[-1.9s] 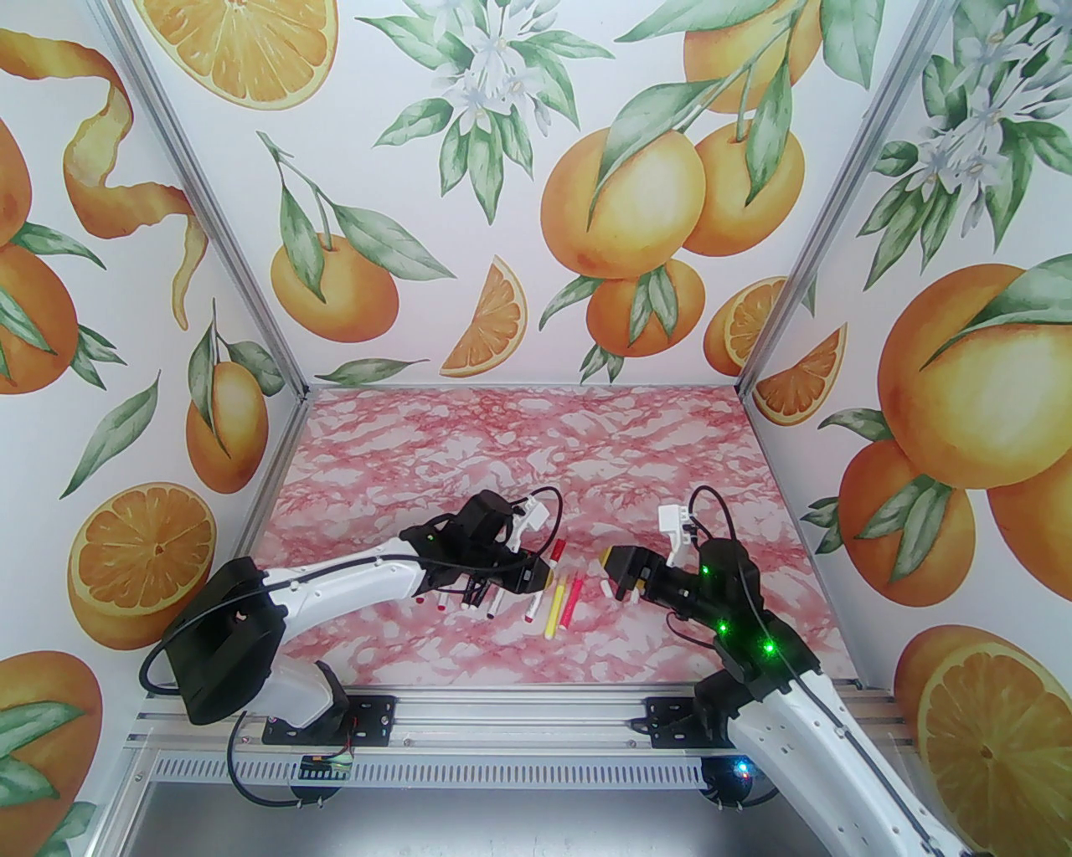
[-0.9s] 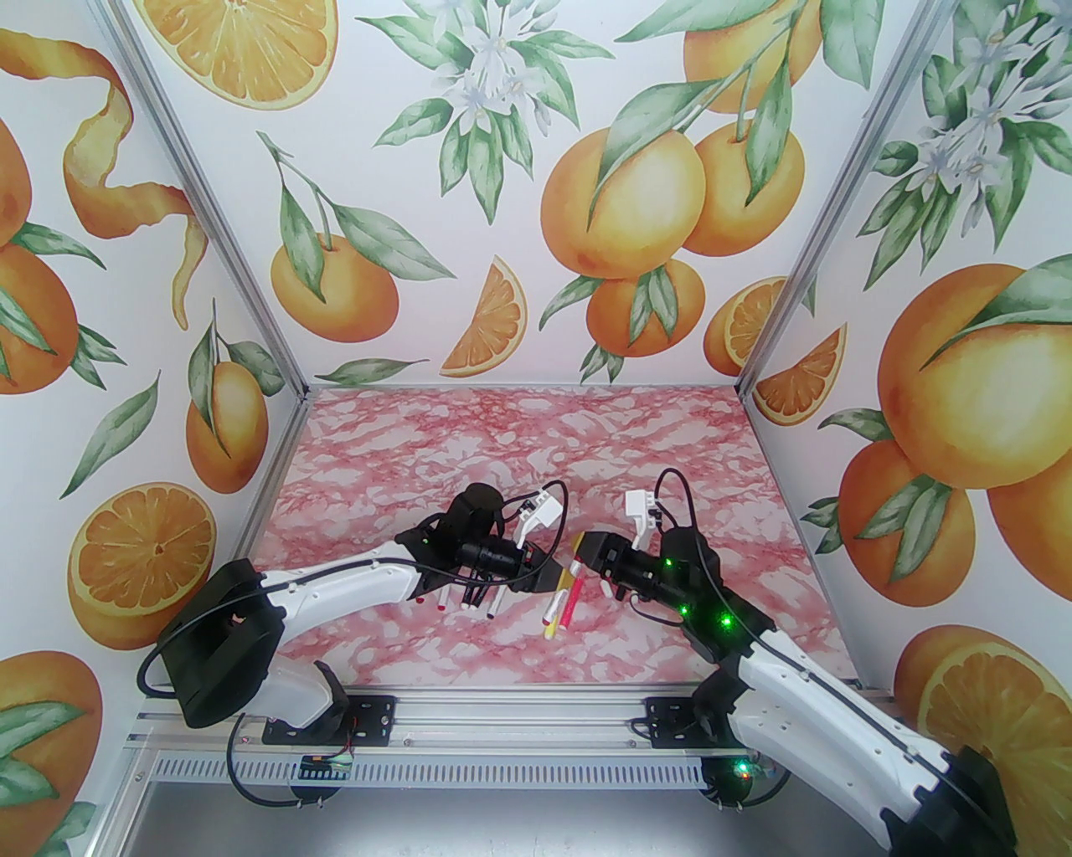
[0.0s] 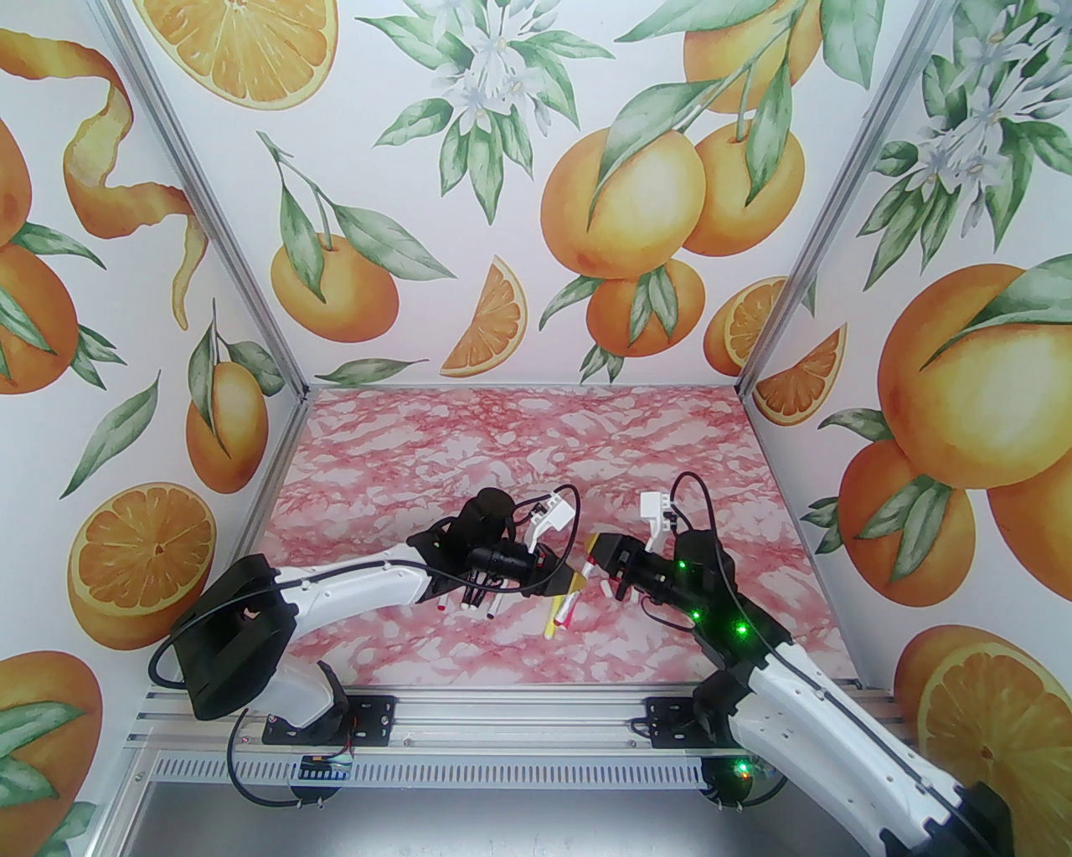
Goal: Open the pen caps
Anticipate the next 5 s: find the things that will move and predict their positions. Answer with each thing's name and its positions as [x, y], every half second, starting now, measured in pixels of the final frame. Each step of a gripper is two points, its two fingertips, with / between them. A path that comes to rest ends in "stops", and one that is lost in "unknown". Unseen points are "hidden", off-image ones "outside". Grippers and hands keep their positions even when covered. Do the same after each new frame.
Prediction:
white marker: [576, 589] [586, 583] [598, 579] [592, 561] [586, 557] [583, 555] [585, 553] [585, 561] [569, 596] [544, 594] [518, 593]
red pen cap: [595, 554] [605, 549] [613, 542] [607, 524] [601, 519] [598, 518] [605, 506] [613, 494] hidden hidden hidden
left gripper: [585, 579]/[580, 587] [596, 572]/[591, 583] [593, 572]/[588, 584] [599, 564]/[594, 576] [597, 556]/[592, 565] [595, 551]/[590, 560] [595, 552]/[590, 561] [594, 563]/[589, 571] [579, 597]/[572, 604] [551, 597]/[543, 600] [523, 596]/[514, 596]
right gripper: [588, 539]/[591, 547] [600, 536]/[603, 544] [610, 526]/[611, 534] [603, 509]/[606, 517] [596, 504]/[599, 513] [593, 501]/[597, 510] [599, 491]/[602, 499] [611, 473]/[614, 480] [635, 447]/[639, 454] [638, 510]/[641, 516] [640, 572]/[643, 579]

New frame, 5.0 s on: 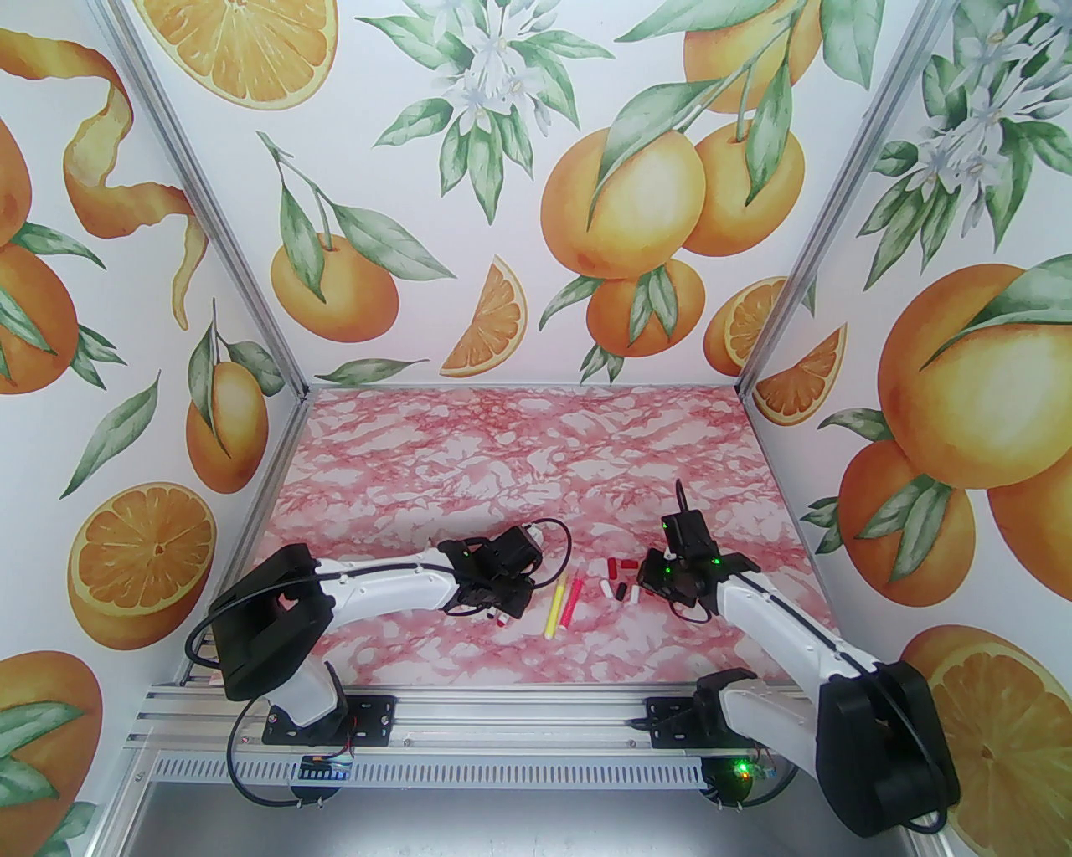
yellow highlighter: [556, 606] [556, 606] [556, 606] [556, 606] [556, 606] [556, 606] [555, 605] [559, 597] [567, 586] [575, 574] [577, 570]
left gripper: [523, 596]/[514, 596] [523, 596]/[512, 595] [525, 597]/[512, 594] [531, 598]/[516, 595] [548, 599]/[532, 599] [564, 606]/[548, 604] [561, 606]/[550, 604] [564, 598]/[557, 598] [572, 583]/[566, 587] [580, 569]/[575, 576] [584, 565]/[579, 572]
right gripper: [640, 572]/[643, 579] [637, 571]/[642, 579] [637, 560]/[642, 570] [634, 548]/[640, 560] [621, 550]/[628, 562] [621, 547]/[628, 561] [621, 547]/[628, 561] [613, 543]/[620, 556] [600, 535]/[607, 548] [586, 527]/[593, 540] [585, 527]/[590, 538]

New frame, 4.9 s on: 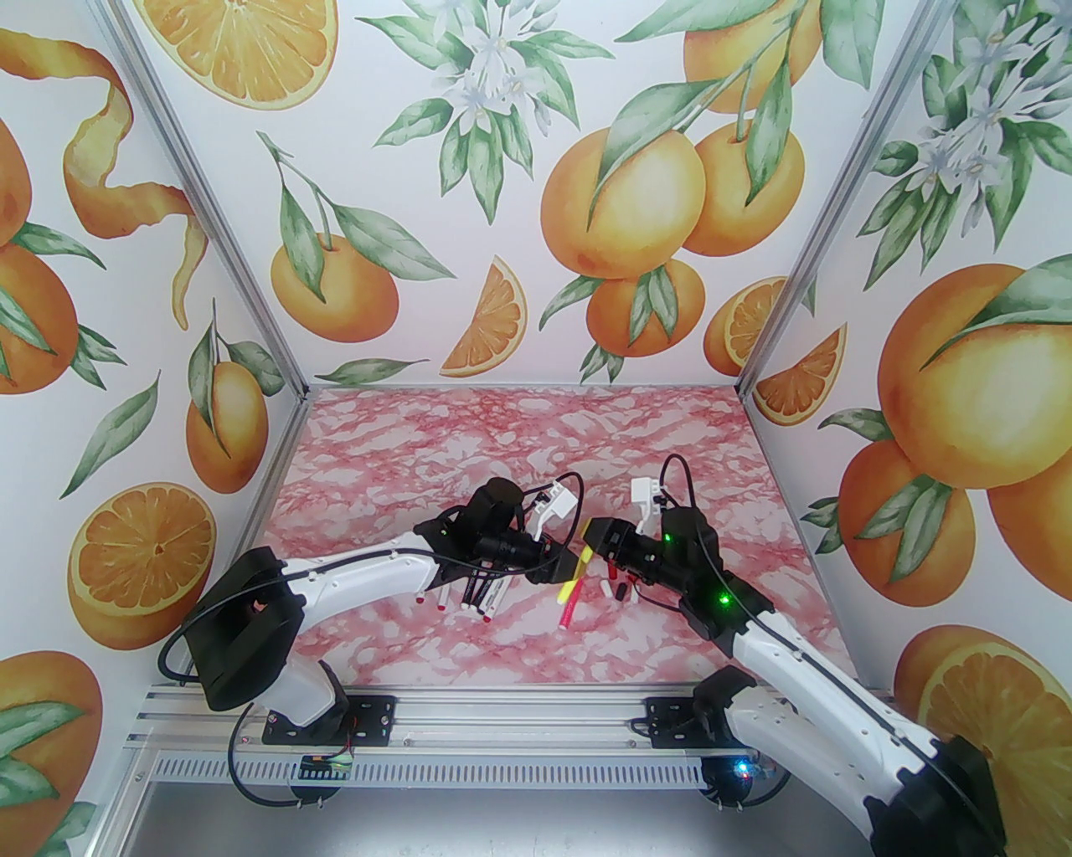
yellow highlighter: [576, 571] [578, 567] [578, 569] [586, 606] [561, 579] [546, 581] [535, 583] [524, 585] [513, 587] stops
left gripper: [583, 566]/[578, 572] [588, 564]/[583, 571] [588, 562]/[583, 569] [596, 602]/[590, 609] [566, 574]/[560, 581] [551, 577]/[544, 582] [541, 580]/[532, 583] [530, 583]/[519, 584] [519, 586]/[506, 584] [541, 587]/[527, 587] [569, 596]/[554, 595]
right gripper: [585, 527]/[590, 539] [586, 524]/[590, 532] [588, 526]/[591, 534] [611, 494]/[615, 501] [631, 522]/[635, 529] [641, 574]/[645, 581] [635, 561]/[639, 570] [628, 549]/[634, 560] [621, 536]/[628, 549] stops

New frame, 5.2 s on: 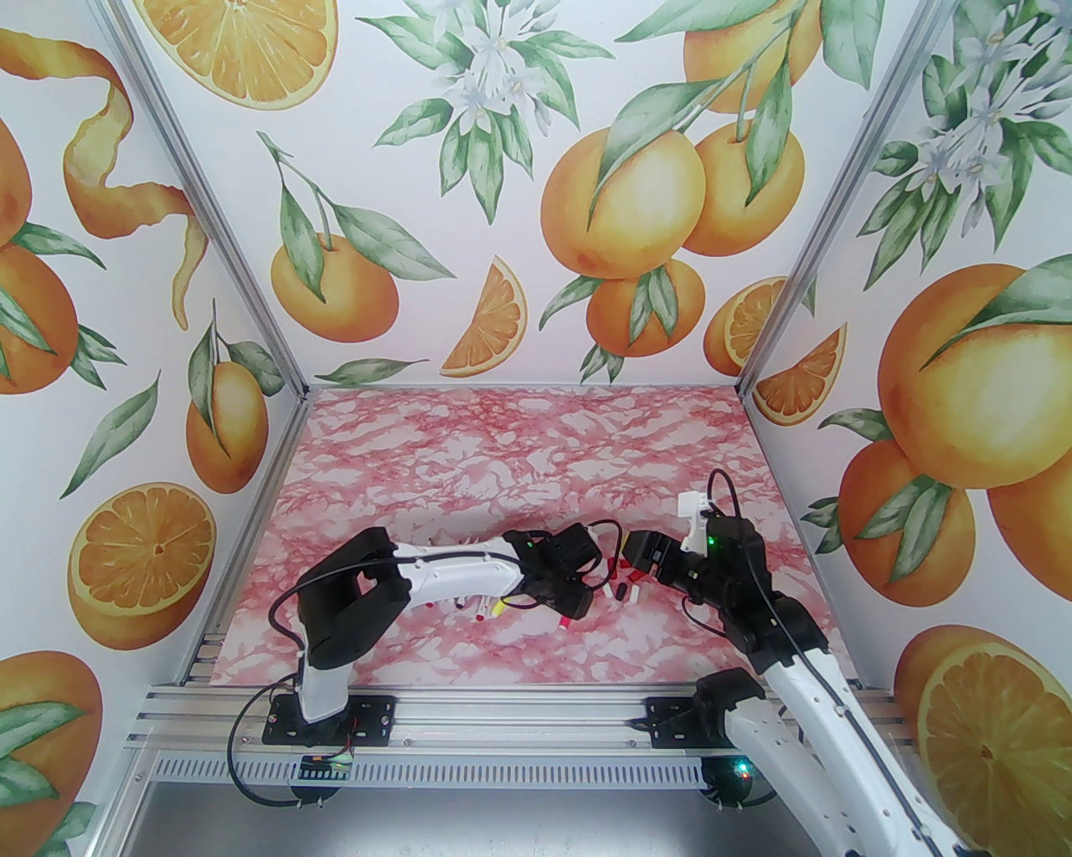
pink highlighter: [573, 599] [571, 598] [556, 594] [567, 580] [574, 576] [579, 575] [585, 574] [589, 567] [598, 551] [610, 531] [591, 546]
left gripper: [581, 601]/[566, 599] [576, 598]/[568, 596] [561, 594]/[553, 594] [572, 579]/[565, 583] [579, 574]/[573, 579] [586, 571]/[580, 578] [592, 569]/[587, 576] [595, 564]/[590, 571] [593, 563]/[588, 572] [588, 567]/[583, 579] [598, 564]/[593, 576]
right gripper: [623, 541]/[630, 554] [623, 542]/[630, 556] [632, 542]/[638, 556] [609, 537]/[616, 550] [602, 533]/[608, 546] [598, 529]/[604, 541] [595, 526]/[599, 537] [601, 519]/[604, 528] [613, 503]/[617, 510] [628, 484]/[631, 491] [598, 505]/[601, 512]

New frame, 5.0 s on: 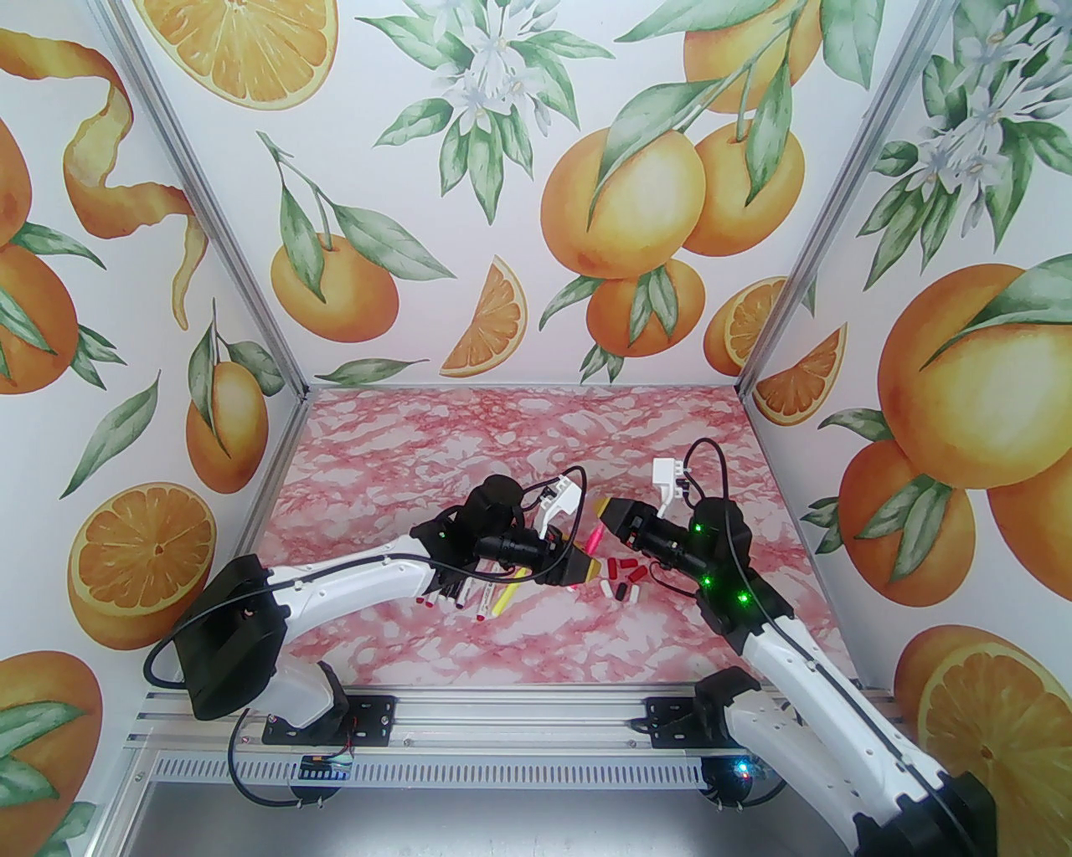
pink highlighter: [591, 546] [586, 556] [594, 545] [600, 534] [604, 558] [604, 596] [598, 585] [592, 575] [589, 568] [587, 564] [585, 560]
left gripper: [598, 564]/[593, 576] [595, 561]/[590, 569] [601, 555]/[596, 562] [606, 547]/[601, 553] [606, 571]/[600, 578] [604, 605]/[598, 612] [602, 593]/[596, 600] [599, 581]/[594, 587] [597, 573]/[592, 580] [594, 569]/[589, 576] [592, 565]/[587, 572]
right gripper: [598, 505]/[601, 512] [596, 504]/[600, 511] [604, 496]/[607, 503] [609, 488]/[612, 495] [640, 456]/[644, 462] [672, 424]/[677, 430] [637, 463]/[644, 473] [603, 502]/[611, 517] [590, 517]/[598, 534] stops

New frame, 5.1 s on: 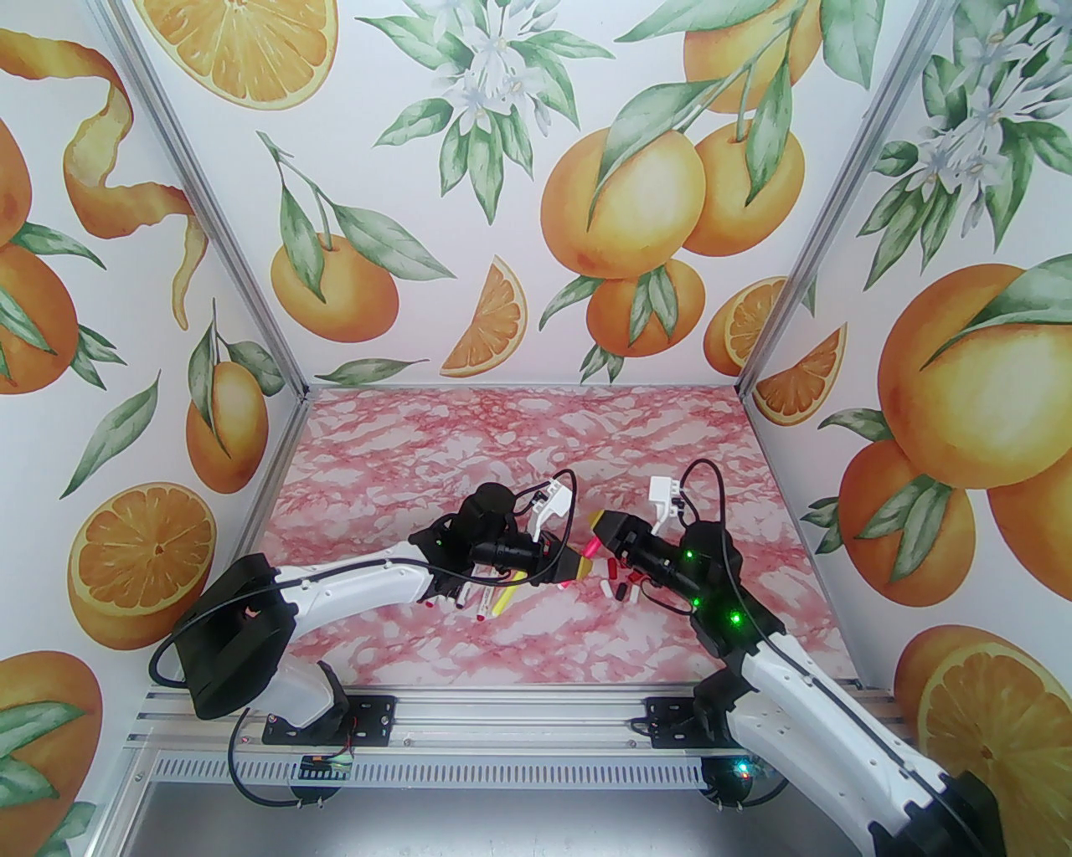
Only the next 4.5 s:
pink highlighter: [585, 559] [586, 558] [590, 552] [591, 555] [585, 584] [558, 584] [543, 592] [539, 598] hidden hidden
left gripper: [591, 564]/[586, 571] [592, 563]/[587, 570] [596, 558]/[591, 564] [597, 562]/[592, 568] [590, 589]/[585, 596] [563, 587]/[556, 593] [546, 596]/[539, 599] [542, 602]/[535, 603] [538, 605]/[528, 604] [538, 606]/[524, 604]
right gripper: [590, 517]/[598, 534] [589, 513]/[596, 526] [594, 507]/[598, 515] [615, 484]/[618, 491] [658, 445]/[662, 452] [620, 529]/[623, 535] [623, 549]/[626, 556] [620, 546]/[626, 555] [618, 534]/[625, 547] [610, 532]/[616, 546]

